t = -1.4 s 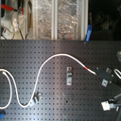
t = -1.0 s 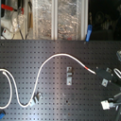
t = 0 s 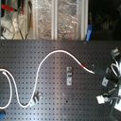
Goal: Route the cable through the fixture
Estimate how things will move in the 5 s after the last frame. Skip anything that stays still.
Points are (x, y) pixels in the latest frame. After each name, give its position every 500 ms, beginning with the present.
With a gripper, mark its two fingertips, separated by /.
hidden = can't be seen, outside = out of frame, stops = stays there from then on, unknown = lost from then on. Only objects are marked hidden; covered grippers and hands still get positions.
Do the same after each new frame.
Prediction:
white cable with red mark: (46, 76) (45, 75) (45, 75) (45, 74) (44, 75) (44, 76) (44, 77) (45, 78) (45, 78) (45, 77) (45, 77)
robot's right gripper: (112, 81)/(112, 80) (111, 78)/(111, 77) (109, 76)/(109, 75) (105, 78)/(105, 77) (103, 87)/(103, 86) (102, 90)/(103, 89) (102, 94)/(102, 93) (101, 97)/(102, 96) (107, 97)/(107, 96) (106, 91)/(107, 90) (109, 86)/(109, 85)

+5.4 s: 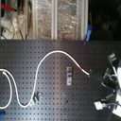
white cable with red mark: (45, 76) (45, 75) (44, 74) (44, 72) (43, 71) (42, 70) (42, 69) (41, 69) (41, 70) (40, 71) (40, 71)
robot's right gripper: (109, 83)/(109, 81) (109, 76)/(109, 75) (105, 71)/(105, 70) (101, 70)/(101, 69) (100, 67)/(101, 66) (98, 64)/(98, 63) (94, 60)/(94, 59) (87, 60)/(87, 59) (84, 66)/(85, 65) (83, 76)/(83, 75) (83, 79)/(84, 78)

